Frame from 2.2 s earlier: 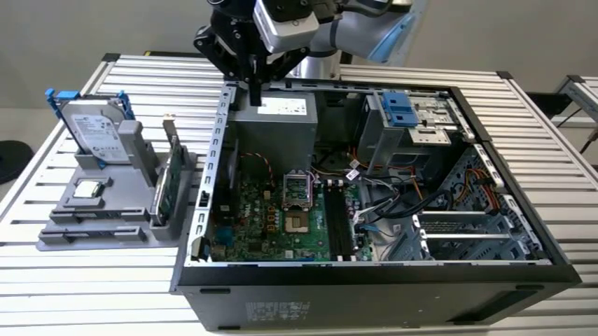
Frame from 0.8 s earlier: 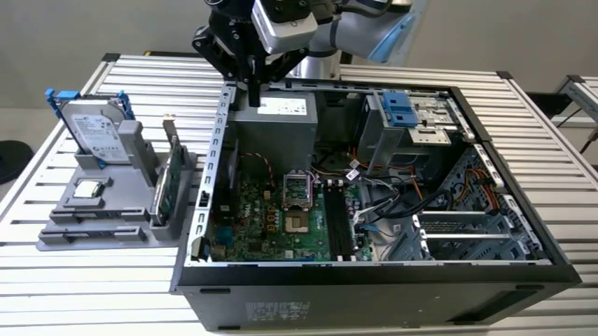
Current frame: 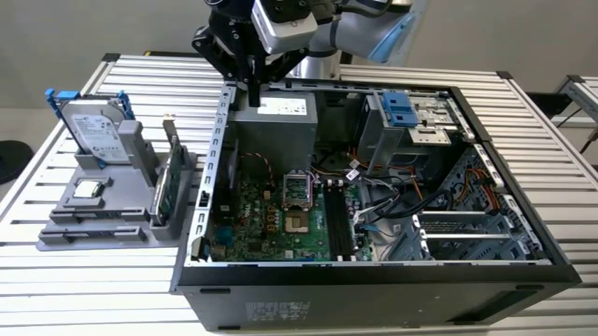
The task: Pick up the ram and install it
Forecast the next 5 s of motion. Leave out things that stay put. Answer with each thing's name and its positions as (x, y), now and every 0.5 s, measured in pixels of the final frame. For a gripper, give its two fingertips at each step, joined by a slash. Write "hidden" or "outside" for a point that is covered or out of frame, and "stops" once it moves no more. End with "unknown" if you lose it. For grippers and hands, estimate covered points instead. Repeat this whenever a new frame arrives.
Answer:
gripper: (256, 103)/(256, 103) (256, 103)/(256, 103) (256, 103)/(256, 103) (253, 103)/(253, 103) (250, 103)/(250, 103) (246, 104)/(246, 104) (241, 104)/(241, 104) (237, 104)/(237, 104) (232, 104)/(232, 104) (227, 104)/(227, 104) (222, 104)/(222, 104)

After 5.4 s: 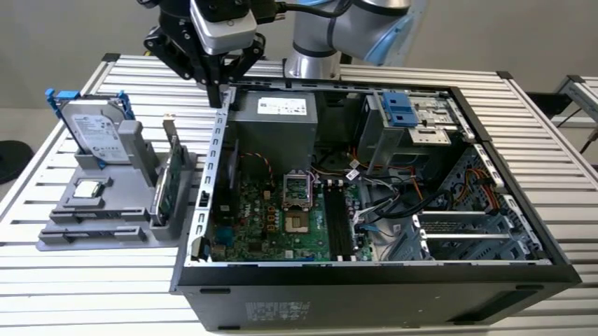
gripper: (219, 105)/(219, 105) (214, 105)/(214, 105) (210, 105)/(210, 105) (206, 105)/(206, 105) (201, 105)/(201, 105) (197, 105)/(197, 105) (192, 105)/(192, 105) (188, 105)/(188, 105) (183, 105)/(183, 105) (179, 105)/(179, 105) (174, 105)/(174, 105)

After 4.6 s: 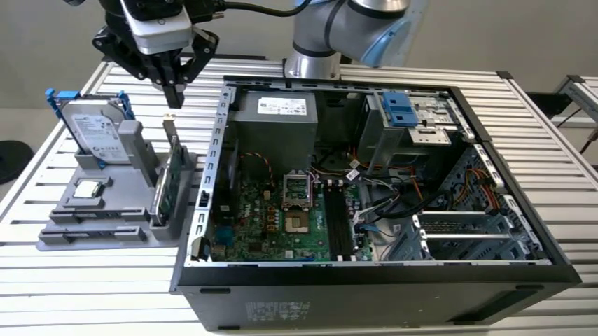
gripper: (178, 105)/(178, 105) (173, 105)/(173, 105) (169, 105)/(169, 105) (164, 106)/(164, 106) (159, 106)/(159, 106) (154, 106)/(154, 106) (148, 106)/(148, 106) (142, 106)/(142, 106) (137, 106)/(137, 106) (132, 106)/(132, 106) (127, 107)/(127, 107)

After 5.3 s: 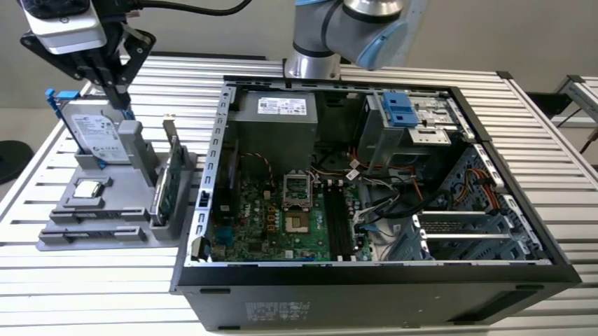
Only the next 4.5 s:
gripper: (124, 106)/(124, 106) (120, 106)/(120, 106) (115, 106)/(115, 106) (110, 107)/(110, 107) (104, 107)/(104, 107) (99, 107)/(99, 107) (94, 107)/(94, 107) (89, 107)/(89, 107) (84, 107)/(84, 107) (79, 107)/(79, 107)

